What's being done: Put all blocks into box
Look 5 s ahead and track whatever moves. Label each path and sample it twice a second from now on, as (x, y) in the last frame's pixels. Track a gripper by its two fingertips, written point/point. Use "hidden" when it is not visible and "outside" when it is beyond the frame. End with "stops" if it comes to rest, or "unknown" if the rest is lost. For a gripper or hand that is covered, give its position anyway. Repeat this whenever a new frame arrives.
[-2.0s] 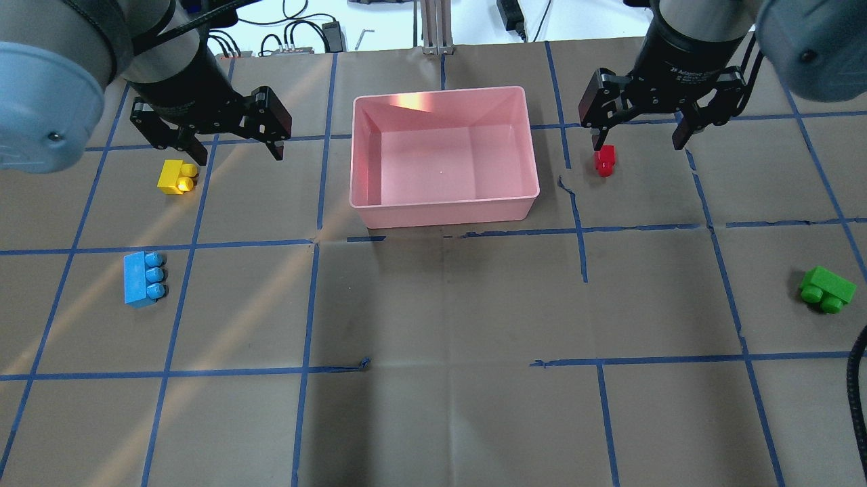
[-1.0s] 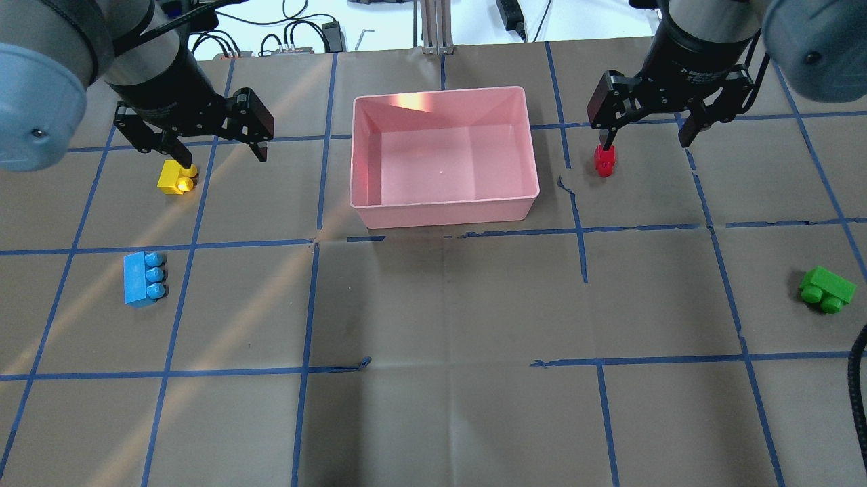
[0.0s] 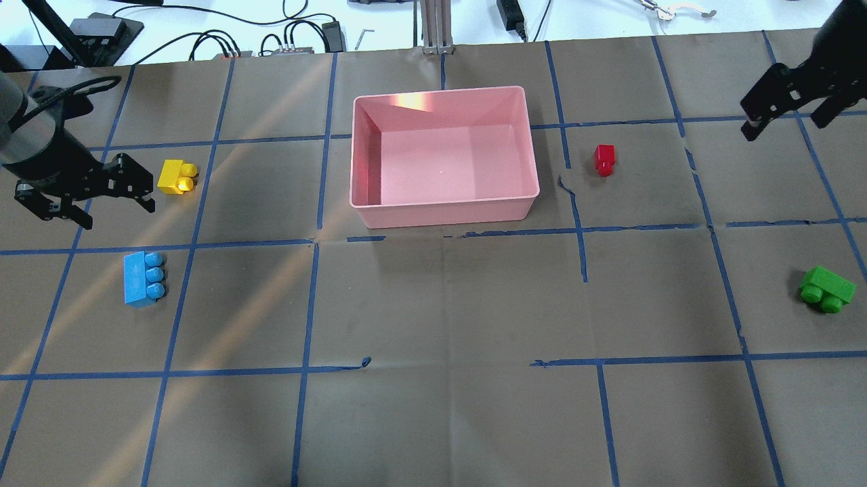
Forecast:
blue block: (144, 277) (144, 277) (144, 277) (144, 277) (143, 278) (139, 276) (143, 252) (175, 202) (261, 165) (381, 151) (409, 162)
robot's left gripper: (94, 234)/(149, 218) (113, 266)/(163, 251) (118, 278)/(166, 268) (120, 287)/(167, 279) (125, 291)/(169, 284) (133, 288)/(163, 284) (128, 268)/(159, 265) (176, 205)/(208, 202) (292, 162)/(325, 160) (375, 156)/(405, 160) (396, 171)/(429, 177)
robot's right gripper: (763, 137)/(827, 124) (852, 153)/outside outside outside outside (844, 304)/(856, 261) (839, 304)/(851, 261) (831, 303)/(843, 262) (822, 303)/(833, 262) (816, 310)/(825, 270) (815, 316)/(823, 277)

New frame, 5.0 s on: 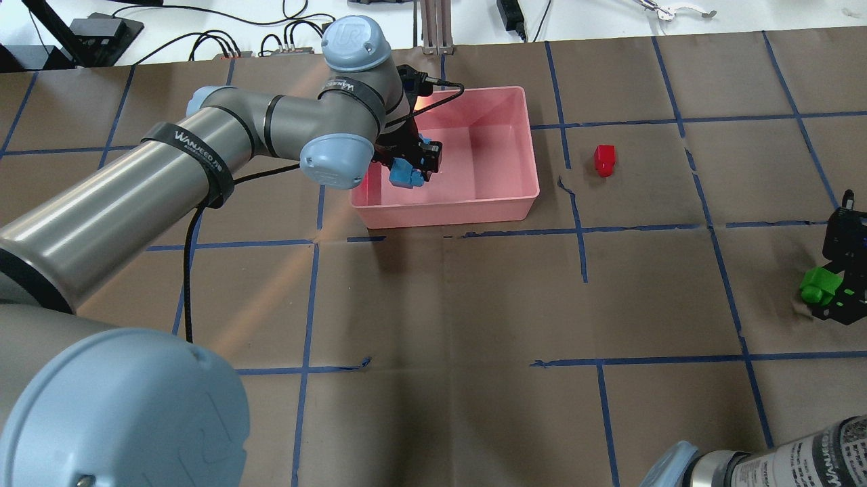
blue block: (409, 162) (417, 179) stops
yellow block: hidden hidden hidden (177, 177) (177, 177) (176, 177) (171, 176) (169, 170) (176, 162) (215, 133) (314, 104)
green block: (825, 288) (829, 282) (841, 264) (852, 246) (851, 199) (769, 139) (665, 118) (515, 115) (490, 154) (484, 183) (484, 183)
robot's left gripper: (396, 171)/(429, 177) (357, 147)/(403, 152) (247, 129)/(295, 125) (155, 153)/(201, 149) (143, 170)/(186, 171) (154, 178)/(193, 178) (164, 181)/(189, 181) (172, 178)/(179, 178) (182, 168)/(188, 169) (257, 127)/(264, 128) (365, 116)/(371, 117)
robot's right gripper: (815, 316)/(823, 277) (816, 312)/(822, 284) (823, 310)/(829, 283) (842, 283)/(852, 253) (835, 221)/(851, 191) (753, 163)/(778, 140) (615, 129)/(647, 114) (494, 128)/(526, 120) (469, 160)/(505, 154) (473, 144)/(519, 137) (544, 108)/(595, 105)

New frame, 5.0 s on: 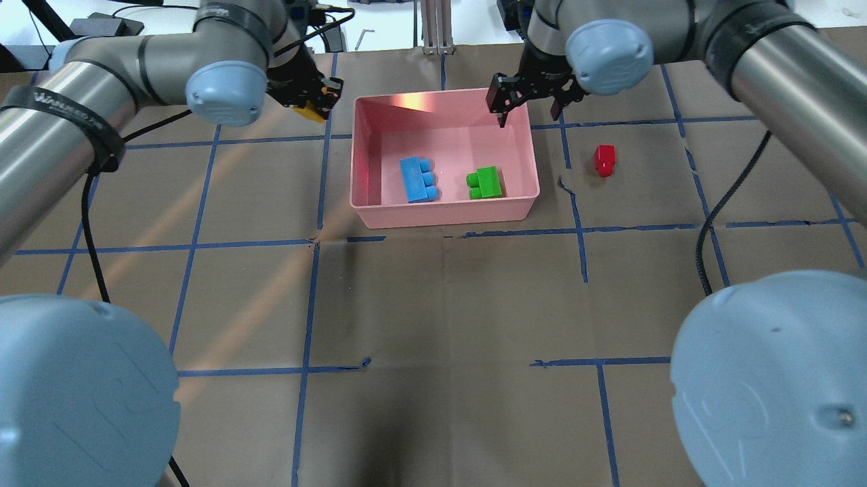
yellow block: (314, 104) (396, 153) (385, 186) (382, 198) stops
red block: (604, 160) (604, 160) (604, 160) (604, 160) (604, 160) (614, 143) (611, 100) (519, 120) (493, 146) (477, 153) (461, 149)
robot's left gripper: (365, 116)/(371, 117) (394, 137)/(415, 138) (374, 128)/(423, 128) (316, 131)/(372, 129) (249, 160)/(314, 159) (218, 181)/(286, 181) (194, 177)/(263, 174) stops
robot's right gripper: (544, 108)/(595, 105) (572, 101)/(620, 100) (584, 123)/(631, 121) (586, 152)/(630, 150) (592, 163)/(618, 162) (601, 148)/(618, 147) (593, 106)/(612, 106) (511, 123)/(530, 124) (485, 150)/(517, 151) (483, 124)/(534, 126) (508, 120)/(564, 123)

